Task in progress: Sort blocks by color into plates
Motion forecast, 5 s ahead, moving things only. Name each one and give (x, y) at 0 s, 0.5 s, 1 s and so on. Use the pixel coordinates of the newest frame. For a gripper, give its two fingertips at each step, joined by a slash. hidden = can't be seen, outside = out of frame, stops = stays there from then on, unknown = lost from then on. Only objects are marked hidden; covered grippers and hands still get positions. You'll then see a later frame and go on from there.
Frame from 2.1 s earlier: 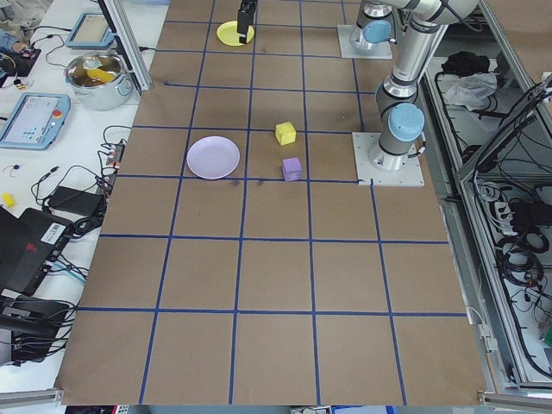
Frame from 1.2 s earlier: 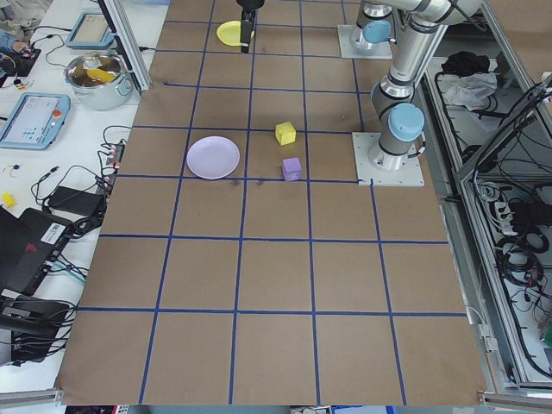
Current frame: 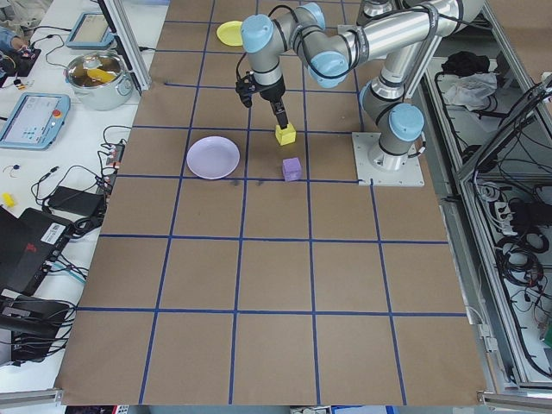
purple block: (292, 169) (292, 169) (292, 169) (292, 169) (292, 169) (292, 169) (292, 170) (292, 171) (272, 166) (248, 160) (223, 154)
robot's left gripper: (284, 127)/(276, 108) (284, 153)/(275, 136) (289, 159)/(280, 142) (290, 167)/(282, 149) (292, 173)/(285, 156) (292, 175)/(285, 157) (291, 170)/(290, 167) (290, 168)/(290, 168) (288, 164)/(288, 164) (249, 152)/(249, 152) (221, 149)/(221, 149)

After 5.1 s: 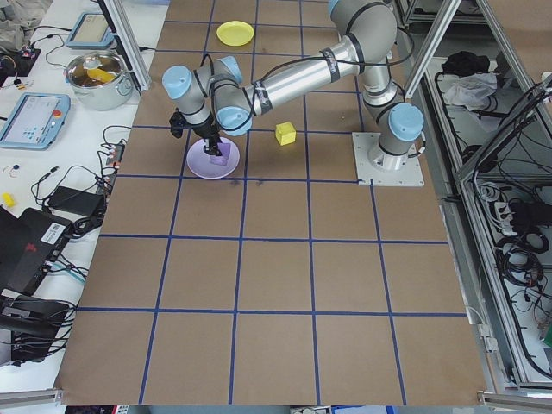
purple block: (220, 154) (211, 153) (205, 154) stops
robot's left gripper: (219, 150)/(219, 150) (210, 154)/(212, 140) (205, 153)/(209, 134) (205, 149)/(209, 130) (230, 139)/(229, 121) (267, 125)/(259, 109) (283, 121)/(273, 109) (284, 133)/(275, 120) (288, 137)/(280, 124) (290, 140)/(283, 128) (291, 143)/(283, 131)

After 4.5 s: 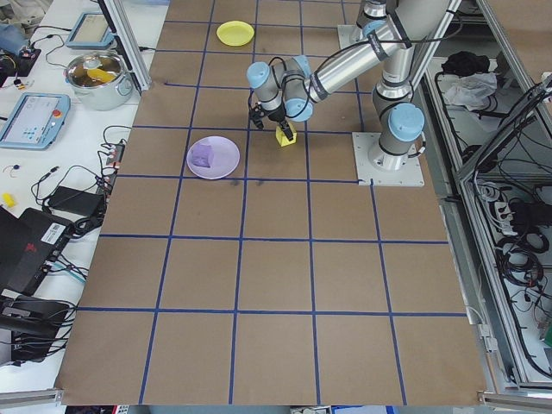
yellow block: (285, 134) (286, 137) (286, 138) (286, 133) (286, 128) (285, 108) (280, 88) (273, 78) (266, 72) stops
robot's left gripper: (290, 140)/(283, 127) (291, 143)/(283, 130) (290, 146)/(285, 136) (288, 139)/(288, 139) (287, 133)/(287, 133) (283, 105)/(283, 105) (283, 81)/(283, 81) (273, 73)/(273, 67) (268, 75)/(266, 61) (263, 72)/(261, 58) (257, 64)/(256, 48)

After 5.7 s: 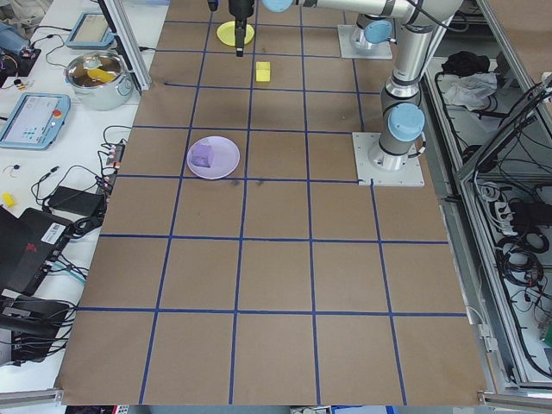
yellow block: (263, 72) (263, 72) (263, 72) (263, 72) (263, 72) (256, 63) (247, 52) (241, 42) (237, 32) (233, 27) (230, 29)
robot's left gripper: (240, 55)/(241, 39) (242, 37)/(243, 20) (236, 34)/(238, 16) (236, 42)/(243, 25) (239, 52)/(245, 35) (246, 60)/(251, 42) stops
robot's right gripper: (247, 5)/outside (256, 41)/(255, 29) (259, 62)/(259, 49) (258, 70)/(259, 57) (261, 75)/(261, 69) (262, 73)/(262, 73) (249, 57)/(249, 57) (228, 23)/(228, 23) (228, 24)/(228, 19) (231, 29)/(229, 17) (230, 14)/(228, 1)

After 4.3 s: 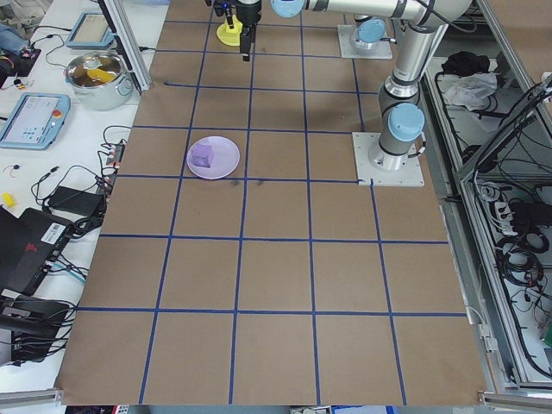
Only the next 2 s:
robot's right gripper: (231, 28)/(229, 16) (230, 23)/(228, 10) outside outside outside

